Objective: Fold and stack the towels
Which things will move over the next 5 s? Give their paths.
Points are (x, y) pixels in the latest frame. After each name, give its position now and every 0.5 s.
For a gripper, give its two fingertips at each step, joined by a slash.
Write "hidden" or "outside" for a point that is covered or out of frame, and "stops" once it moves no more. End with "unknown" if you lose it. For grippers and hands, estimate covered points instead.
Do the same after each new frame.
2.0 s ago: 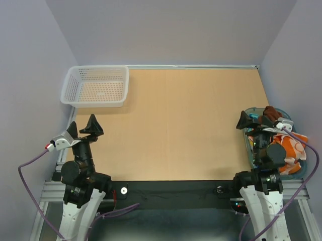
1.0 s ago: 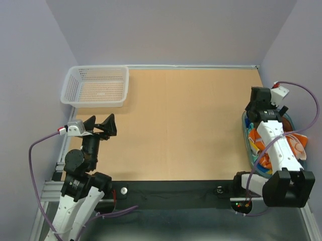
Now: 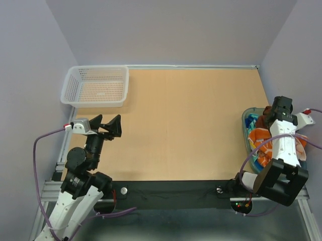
orange Doraemon towel: (280, 150) (273, 135) (248, 100) (218, 99) (187, 134) (186, 135) (184, 136) (178, 127) (170, 121) (167, 118) (167, 118)
robot's left gripper: (103, 114)/(120, 114) (106, 113)/(123, 113) (109, 113)/(126, 113) (110, 113)/(127, 113) (106, 113)/(123, 113) (127, 113)/(142, 116) (145, 124)/(160, 125) (136, 126)/(150, 124) (132, 131)/(147, 128) (135, 113)/(149, 113) (136, 112)/(145, 112)
robot's right gripper: (279, 137)/(279, 137) (284, 99)/(284, 99) (220, 23)/(220, 23) (187, 10)/(187, 10) (155, 139)/(162, 136) (192, 120)/(207, 122) (203, 132)/(215, 136) (184, 117)/(197, 117) (169, 112)/(182, 109) (183, 125)/(196, 124) (186, 130)/(198, 129)

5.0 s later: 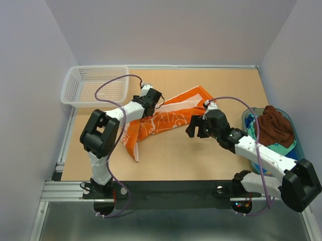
orange Doraemon towel: (167, 118) (167, 118) (167, 118) (177, 127) (185, 142) (185, 142) (185, 142) (185, 142) (183, 141) (181, 141) (178, 144)
robot's left gripper: (136, 112)/(145, 112) (136, 114)/(142, 114) (137, 113)/(137, 113) (178, 111)/(178, 111) (199, 167)/(204, 179) (168, 114)/(181, 119) (163, 106)/(174, 108) (165, 111)/(170, 112) (156, 117)/(156, 117) (147, 134)/(147, 134) (137, 130)/(150, 128)
robot's right gripper: (186, 130)/(198, 129) (186, 132)/(199, 131) (187, 133)/(200, 132) (209, 105)/(225, 108) (226, 95)/(243, 100) (201, 110)/(214, 112) (191, 107)/(200, 108) (191, 107)/(197, 108) (198, 105)/(198, 105) (214, 126)/(215, 126) (209, 110)/(218, 112)

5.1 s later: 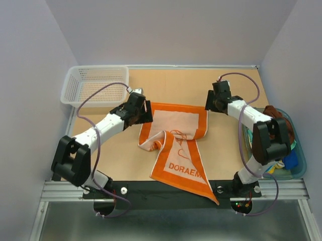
orange Doraemon towel: (177, 145) (177, 145) (177, 145) (177, 145) (177, 145) (177, 145) (177, 139) (178, 99) (180, 71) (183, 88) (182, 89)
robot's left gripper: (138, 120)/(151, 119) (140, 107)/(152, 109) (140, 104)/(151, 105) (143, 98)/(154, 99) (146, 102)/(153, 103) (152, 102)/(152, 102) (150, 99)/(150, 99) (144, 39)/(144, 39) (135, 39)/(135, 39) (122, 55)/(122, 55) (125, 25)/(125, 25)
robot's right gripper: (208, 108)/(217, 109) (202, 108)/(211, 108) (203, 108)/(206, 108) (203, 108)/(203, 108) (202, 108)/(202, 108) (201, 108)/(201, 108) (203, 102)/(203, 102) (214, 45)/(214, 45) (239, 34)/(239, 34) (256, 44)/(256, 44) (250, 14)/(250, 14)

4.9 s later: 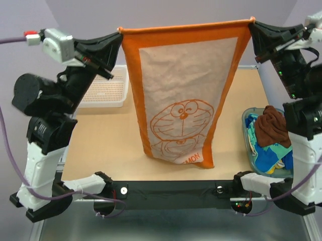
orange Doraemon towel: (183, 89) (178, 81) (177, 56) (211, 93) (236, 129) (206, 136) (206, 141) stops
robot's left gripper: (121, 32)/(121, 32) (140, 24)/(140, 24) (136, 19)/(136, 19) (84, 53)/(84, 53) (129, 44)/(134, 47) (147, 90)/(160, 91) (168, 107)/(179, 105) (174, 109)/(180, 108) (175, 114)/(180, 112) (176, 113)/(180, 112) (178, 113)/(179, 113)
robot's right gripper: (253, 18)/(253, 18) (216, 27)/(216, 27) (233, 21)/(233, 21) (306, 33)/(306, 33) (227, 29)/(227, 29) (196, 73)/(196, 73) (198, 82)/(198, 82) (198, 87)/(198, 87) stops

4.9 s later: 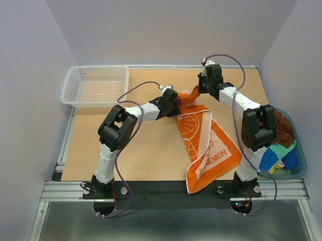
orange Doraemon towel: (206, 141) (205, 140) (196, 139) (195, 140) (194, 140) (194, 138) (189, 129) (182, 116) (185, 109) (188, 99) (191, 96)
robot's left gripper: (177, 114)/(181, 112) (175, 111)/(175, 111) (170, 101)/(170, 101) (174, 109)/(180, 109) (169, 106)/(177, 105) (168, 104)/(168, 104) (167, 74)/(167, 74) (191, 92)/(191, 92) (192, 105)/(192, 105) (165, 55)/(165, 55) (142, 64)/(142, 64)
robot's right gripper: (198, 88)/(198, 88) (201, 87)/(201, 87) (207, 82)/(207, 82) (202, 87)/(202, 87) (201, 88)/(201, 88) (204, 88)/(204, 88) (221, 66)/(221, 66) (232, 59)/(232, 59) (232, 60)/(232, 60) (233, 45)/(233, 45) (256, 42)/(256, 42)

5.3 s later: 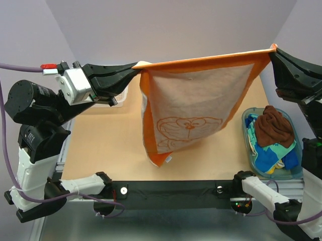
orange Doraemon towel: (194, 100) (196, 94) (179, 107) (178, 103) (178, 110) (178, 116) (178, 120) (178, 122) (178, 121) (178, 117) (179, 109)
robot's left gripper: (138, 64)/(138, 64) (146, 24)/(146, 24) (150, 40)/(150, 40) (152, 55)/(152, 55) (152, 73)/(152, 73) (152, 97)/(152, 97) (151, 95)/(151, 95) (152, 117)/(152, 117) (153, 128)/(153, 128) (154, 127)/(154, 127) (154, 117)/(154, 117)
robot's right gripper: (276, 43)/(276, 43) (262, 9)/(262, 9) (215, 42)/(215, 42) (210, 55)/(210, 55) (210, 74)/(210, 74) (211, 91)/(211, 91) (213, 94)/(213, 94) (211, 111)/(211, 111) (208, 123)/(208, 123) (207, 121)/(207, 121) (207, 111)/(207, 111)

